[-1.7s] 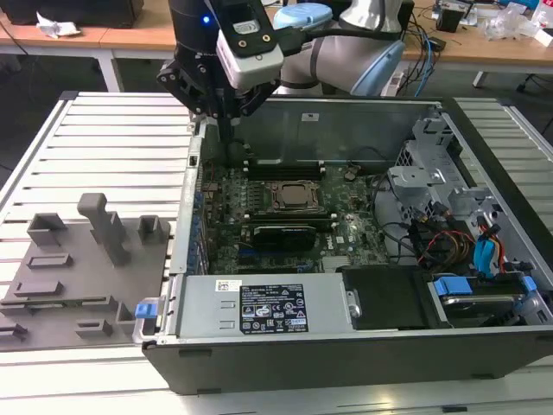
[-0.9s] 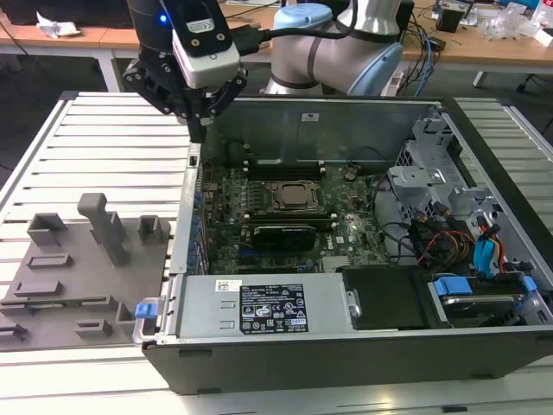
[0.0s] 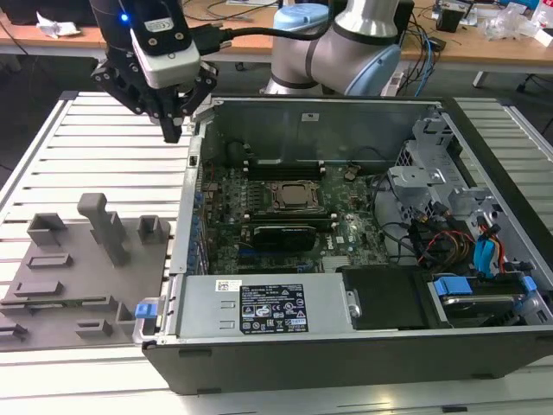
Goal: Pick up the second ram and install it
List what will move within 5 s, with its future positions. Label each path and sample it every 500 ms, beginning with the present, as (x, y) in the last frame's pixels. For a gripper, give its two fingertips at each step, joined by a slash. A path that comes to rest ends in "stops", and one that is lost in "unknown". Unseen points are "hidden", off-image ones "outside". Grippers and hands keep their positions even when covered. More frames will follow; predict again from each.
black robot gripper: (168, 142)/(175, 142) (152, 142)/(159, 142) (140, 142)/(147, 142) (130, 142)/(137, 142) (119, 142)/(126, 142) (105, 142)/(112, 142) (90, 142)/(97, 142) (75, 142)/(82, 142) (59, 142)/(66, 142) (45, 142)/(52, 142) (32, 142)/(38, 142)

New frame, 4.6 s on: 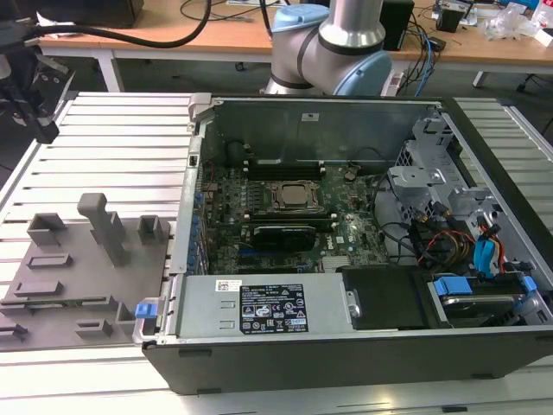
black robot gripper: (42, 142)/(49, 142) (29, 142)/(36, 142) (16, 143)/(23, 143) (6, 144)/(15, 144) (2, 149)/(12, 149) (0, 154)/(9, 154) (0, 161)/(7, 160) (0, 167)/(3, 166) (0, 171)/(1, 169) outside outside

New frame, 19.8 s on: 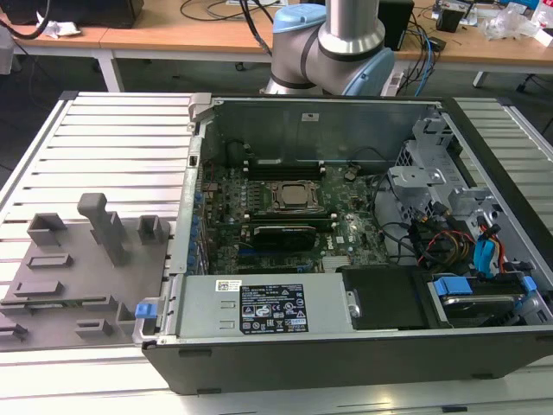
black robot gripper: outside outside outside outside outside outside (1, 234)/(9, 218) (4, 239)/(13, 223) (7, 245)/(17, 227) (10, 248)/(20, 231) (13, 252)/(22, 235)

